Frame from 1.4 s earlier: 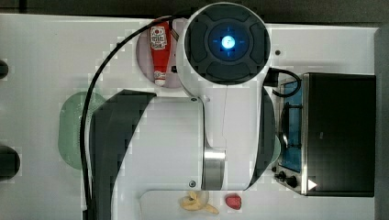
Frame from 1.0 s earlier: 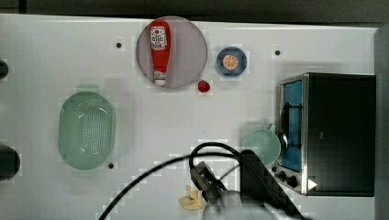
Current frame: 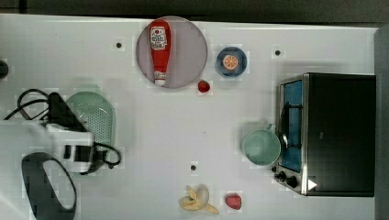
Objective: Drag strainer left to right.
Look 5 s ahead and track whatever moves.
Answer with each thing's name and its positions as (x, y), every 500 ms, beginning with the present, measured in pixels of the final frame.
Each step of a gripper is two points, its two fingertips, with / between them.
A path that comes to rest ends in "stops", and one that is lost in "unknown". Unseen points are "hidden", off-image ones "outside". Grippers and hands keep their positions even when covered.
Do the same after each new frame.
green oval strainer: (87, 130) (87, 130) (87, 130) (88, 130) (90, 128) (100, 129) (111, 131) (136, 132) (167, 131) (202, 130) (214, 131)
gripper: (98, 153)/(76, 125) (76, 155)/(67, 126) (79, 152)/(77, 125) (103, 147)/(102, 122) (110, 138)/(110, 113) (121, 141)/(122, 117) (132, 145)/(133, 121) (154, 145)/(156, 121) (183, 143)/(185, 119) (218, 143)/(220, 119) (228, 145)/(230, 121)

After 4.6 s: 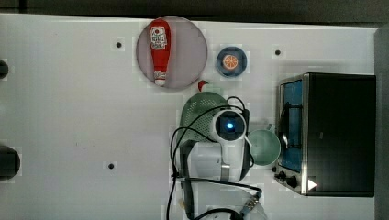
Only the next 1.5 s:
green oval strainer: (207, 130) (215, 132) (215, 131) hidden
gripper: (220, 144)/(223, 120) (229, 145)/(230, 121) (219, 143)/(214, 118) (212, 146)/(200, 115)

